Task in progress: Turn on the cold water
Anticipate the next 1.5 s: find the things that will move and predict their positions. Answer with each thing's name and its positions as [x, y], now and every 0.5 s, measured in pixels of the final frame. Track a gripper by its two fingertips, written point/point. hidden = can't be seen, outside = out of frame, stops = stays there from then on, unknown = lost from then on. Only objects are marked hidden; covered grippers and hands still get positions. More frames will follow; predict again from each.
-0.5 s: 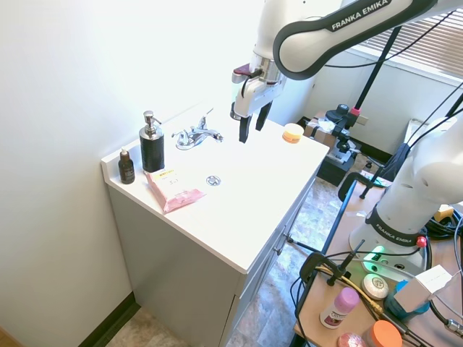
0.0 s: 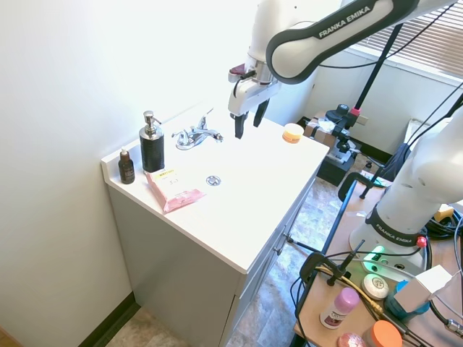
robot gripper: [239, 139]/[256, 127] [221, 121]/[241, 111] [206, 107]/[227, 99] [208, 114]/[229, 106]

